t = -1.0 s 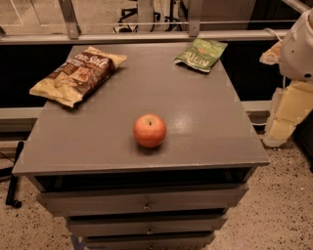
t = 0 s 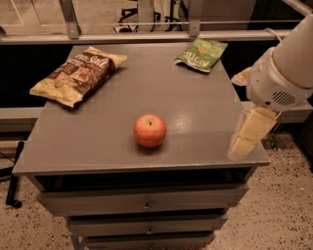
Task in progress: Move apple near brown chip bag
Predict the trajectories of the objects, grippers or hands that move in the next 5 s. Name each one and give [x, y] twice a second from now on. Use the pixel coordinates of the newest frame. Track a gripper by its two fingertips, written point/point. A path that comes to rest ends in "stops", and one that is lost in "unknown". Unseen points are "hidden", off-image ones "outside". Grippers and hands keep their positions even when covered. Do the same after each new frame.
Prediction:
red apple: [150, 131] [150, 131] [150, 131] [150, 131] [150, 131] [150, 131] [148, 132] [145, 127] [144, 124] [142, 116] [139, 107]
robot gripper: [235, 156]/[233, 81] [200, 161]/[204, 92] [177, 164]/[185, 98] [166, 164]/[175, 99] [157, 165]/[168, 101] [148, 165]/[160, 106] [139, 149]/[146, 117] [137, 143]/[144, 112] [136, 141]/[143, 110] [134, 133]/[140, 102] [131, 124]/[137, 93]

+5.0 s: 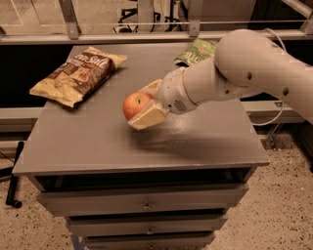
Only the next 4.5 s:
red apple: [139, 107] [129, 97] [119, 87] [111, 80] [109, 80] [107, 81] [106, 82] [106, 83] stops
robot gripper: [131, 124]/[137, 93] [121, 113]/[128, 84] [112, 102]/[118, 74] [105, 94]/[111, 67] [103, 93]/[109, 67] [100, 94]/[107, 69] [99, 95]/[106, 69] [101, 103]/[109, 61] [112, 105]/[129, 58] [121, 104]/[138, 55]

